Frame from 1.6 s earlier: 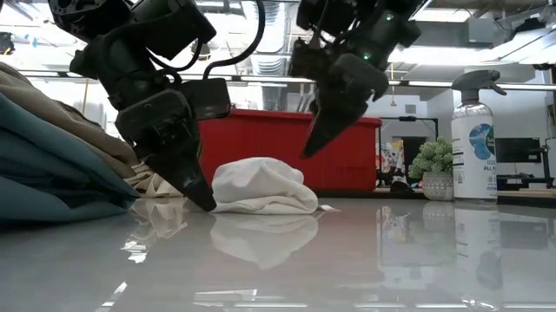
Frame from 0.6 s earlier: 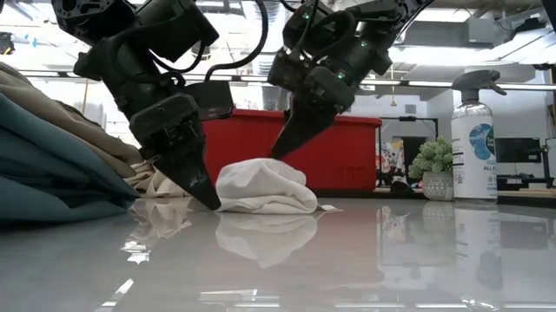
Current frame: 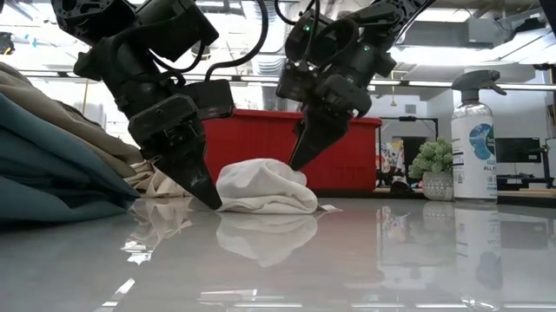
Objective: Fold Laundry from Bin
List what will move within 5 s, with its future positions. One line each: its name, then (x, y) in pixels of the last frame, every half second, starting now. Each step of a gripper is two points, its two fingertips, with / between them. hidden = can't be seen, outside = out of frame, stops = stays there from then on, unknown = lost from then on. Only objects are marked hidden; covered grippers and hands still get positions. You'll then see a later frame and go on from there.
white cloth with label tag: (265, 189) (259, 185) (254, 183) (257, 189) (257, 189) (257, 190) (254, 185) (248, 183) (245, 184) (246, 186) (249, 187)
robot's left gripper: (218, 207)/(218, 207) (218, 207)/(218, 207) (222, 205)/(222, 205) (225, 202)/(225, 202) (226, 202)/(226, 202) (225, 203)/(225, 203) (228, 201)/(228, 201) (234, 196)/(234, 196) (230, 195)/(230, 195) (254, 86)/(254, 86) (277, 84)/(277, 84)
robot's right gripper: (290, 167)/(286, 170) (286, 170)/(286, 170) (255, 133)/(255, 133) (249, 130)/(249, 133) (287, 136)/(280, 147) (283, 169)/(278, 177) (269, 168)/(269, 168) (233, 129)/(231, 132) (241, 120)/(240, 132) (306, 179)/(302, 184) (279, 182)/(279, 182)

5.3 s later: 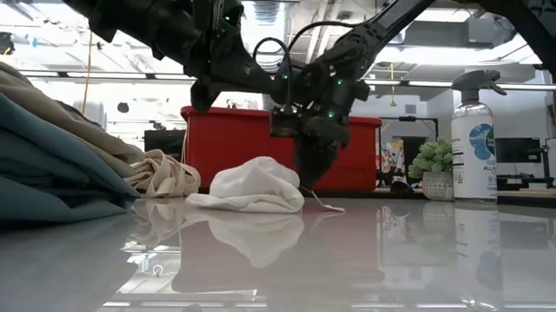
robot's left gripper: (275, 88)/(275, 88) (265, 96)/(265, 96) (215, 120)/(215, 120) (204, 131)/(204, 131) (203, 132)/(203, 132) (203, 133)/(203, 133) (202, 134)/(202, 134) (202, 135)/(202, 135) (201, 135)/(201, 135) (209, 123)/(209, 123) (214, 143)/(224, 135)
robot's right gripper: (294, 202)/(294, 202) (290, 186)/(292, 187) (275, 141)/(276, 143) (253, 146)/(253, 147) (245, 167)/(246, 167) (258, 119)/(258, 119) (255, 135)/(255, 135) (250, 166)/(250, 166) (244, 135)/(245, 134) (279, 122)/(279, 125) (331, 130)/(326, 140)

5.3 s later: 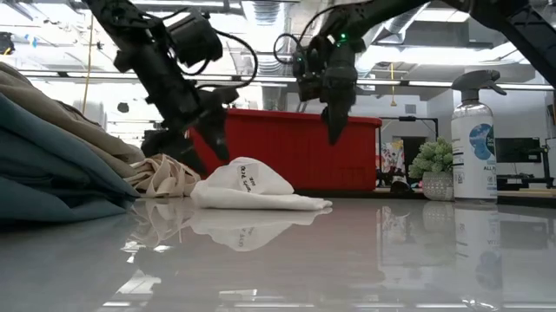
white cloth with label tag: (250, 189) (258, 191) (268, 189) (278, 180) (278, 175) (275, 176) (273, 175) (273, 175) (273, 175) (279, 172) (293, 167)
robot's left gripper: (208, 174)/(227, 162) (227, 190)/(246, 177) (240, 178)/(241, 178) (274, 142)/(274, 142) (279, 131)/(279, 131) (272, 137)/(272, 137) (272, 135)/(272, 135) (273, 134)/(273, 134) (276, 130)/(276, 130) (277, 131)/(277, 131) (270, 114)/(270, 114)
robot's right gripper: (334, 131)/(332, 142) (330, 131)/(331, 143) (328, 94)/(329, 109) (350, 38)/(350, 59) (347, 114)/(347, 131) (307, 150)/(297, 152) (297, 169)/(283, 165) (281, 159)/(265, 154) (284, 175)/(269, 170) (274, 162)/(273, 162) (320, 132)/(319, 133)

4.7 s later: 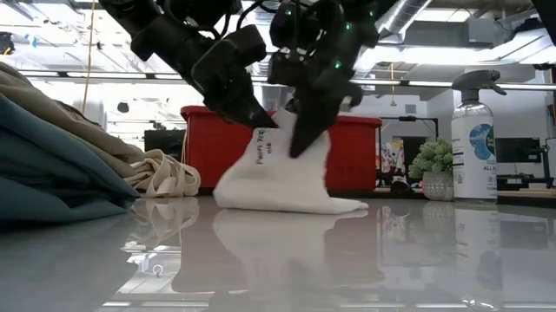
white cloth with label tag: (283, 170) (299, 166) (315, 161) (331, 157) (333, 168) (342, 182) (348, 189) (350, 194) stops
robot's left gripper: (276, 132)/(276, 132) (275, 99)/(275, 99) (273, 81)/(273, 81) (282, 110)/(282, 110) (293, 128)/(293, 128) (300, 155)/(300, 155) (306, 153)/(306, 153) (303, 135)/(304, 132) (308, 101)/(303, 90) (302, 119)/(302, 90) (287, 155)/(296, 119)
robot's right gripper: (286, 154)/(285, 154) (325, 102)/(324, 104) (331, 97)/(331, 99) (349, 128)/(350, 129) (358, 160)/(359, 160) (365, 181)/(367, 182) (370, 190)/(376, 191) (361, 161)/(374, 166) (349, 105)/(362, 114) (373, 108)/(409, 138) (394, 138)/(441, 163)

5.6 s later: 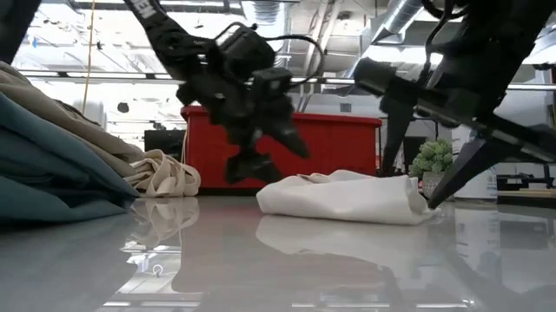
white cloth with label tag: (347, 198) (349, 198) (337, 198) (325, 198) (297, 171) (233, 121) (169, 70) (101, 30) (33, 33) (24, 49) (15, 65)
robot's left gripper: (287, 186)/(302, 155) (307, 210)/(327, 178) (296, 221)/(309, 208) (290, 210)/(291, 210) (277, 152)/(277, 152) (211, 103)/(211, 103) (165, 64)/(165, 64) (105, 28)/(105, 27) outside outside outside
robot's right gripper: (377, 180)/(425, 205) (379, 203)/(428, 226) (379, 236)/(405, 246) (381, 230)/(383, 231) (339, 194)/(341, 195) (274, 125)/(276, 127) (234, 60)/(235, 61) (120, 11)/(122, 13) outside outside outside

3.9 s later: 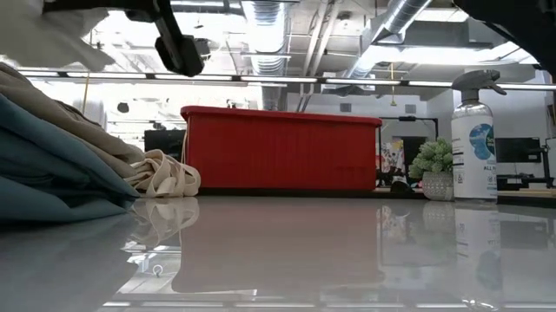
white cloth with label tag: (35, 30) (26, 46) (17, 61) (13, 68) (13, 68) (11, 67) (12, 64) (19, 62) hidden hidden hidden
folded tan pants: (54, 120) (54, 120) (54, 120) (54, 120) (54, 120) (53, 119) (56, 117) (96, 114) (177, 114) (257, 113) (306, 113)
folded blue pants: (43, 172) (43, 172) (43, 172) (43, 172) (43, 172) (43, 172) (46, 169) (84, 165) (170, 166) (255, 167) (306, 167)
robot's left gripper: outside outside outside outside outside outside outside outside (220, 190)/(220, 190) (259, 132)/(260, 131) (210, 103)/(221, 86)
robot's right gripper: outside outside outside outside/(78, 56) (200, 20)/(219, 44) (285, 35)/(285, 35) (305, 40)/(305, 40) outside outside outside (449, 94)/(500, 103)

